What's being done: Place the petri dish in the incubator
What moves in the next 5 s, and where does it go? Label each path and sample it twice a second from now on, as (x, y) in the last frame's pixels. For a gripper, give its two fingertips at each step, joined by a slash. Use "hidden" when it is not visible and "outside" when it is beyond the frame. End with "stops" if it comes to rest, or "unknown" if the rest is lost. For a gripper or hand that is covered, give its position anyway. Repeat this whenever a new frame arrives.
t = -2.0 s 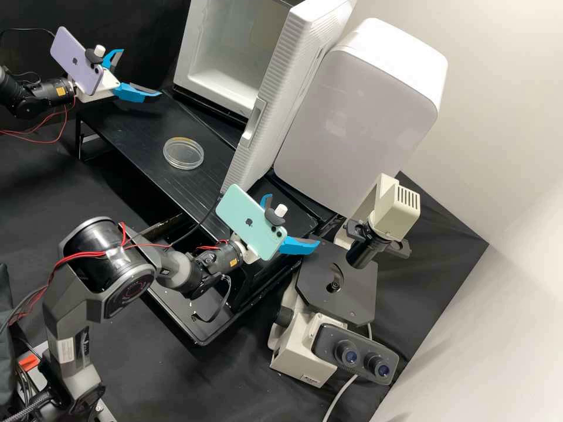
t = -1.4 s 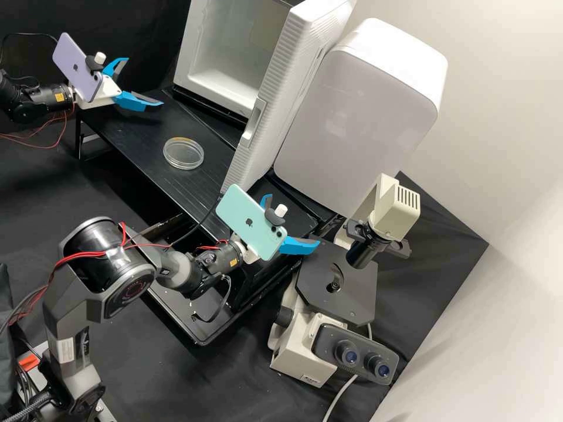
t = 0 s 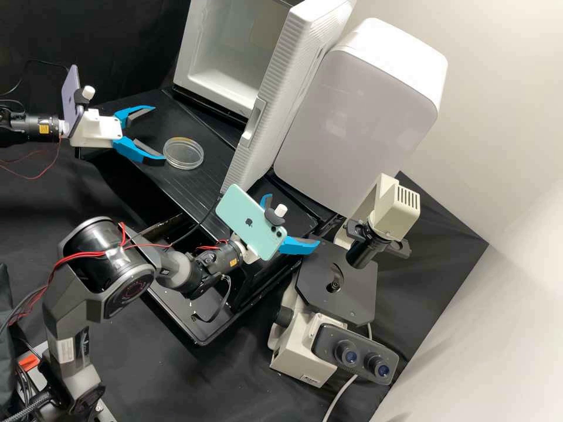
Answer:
robot's left gripper: (158, 158)/(147, 111) (162, 172)/(148, 129) (172, 172)/(159, 129) (178, 169)/(164, 125) (183, 169)/(169, 125) (188, 158)/(182, 140) (188, 157)/(182, 139) (188, 158)/(182, 140) stops

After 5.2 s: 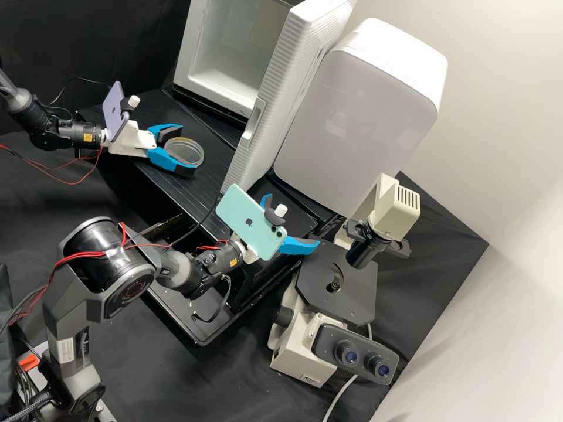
clear petri dish: (183, 153) (185, 151) (186, 149) (185, 142) (187, 124) (195, 108) (207, 96) (222, 86) (229, 84) (234, 83) (239, 81)
robot's left gripper: (191, 159)/(185, 143) (191, 158)/(185, 142) (191, 159)/(185, 143) (191, 157)/(184, 141) (191, 125)/(184, 107) (195, 116)/(188, 98) (217, 109)/(206, 92) (233, 96)/(219, 80) (241, 91)/(225, 76) (245, 88)/(226, 74) (249, 89)/(230, 74)

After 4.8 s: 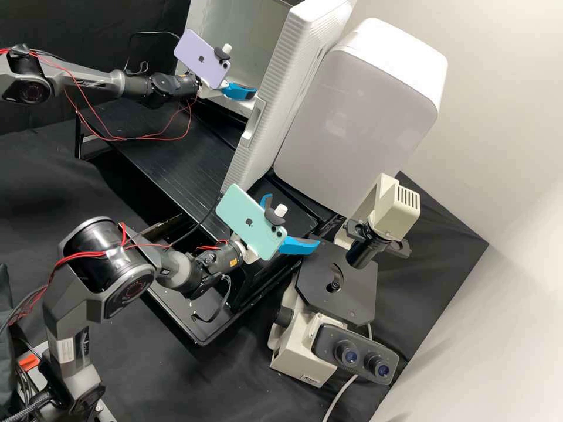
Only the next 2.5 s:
robot's left gripper: (247, 87)/(228, 73) (251, 92)/(233, 77) (262, 101)/(221, 64) (264, 103)/(224, 62) (258, 103)/(215, 71) (255, 114)/(216, 78)

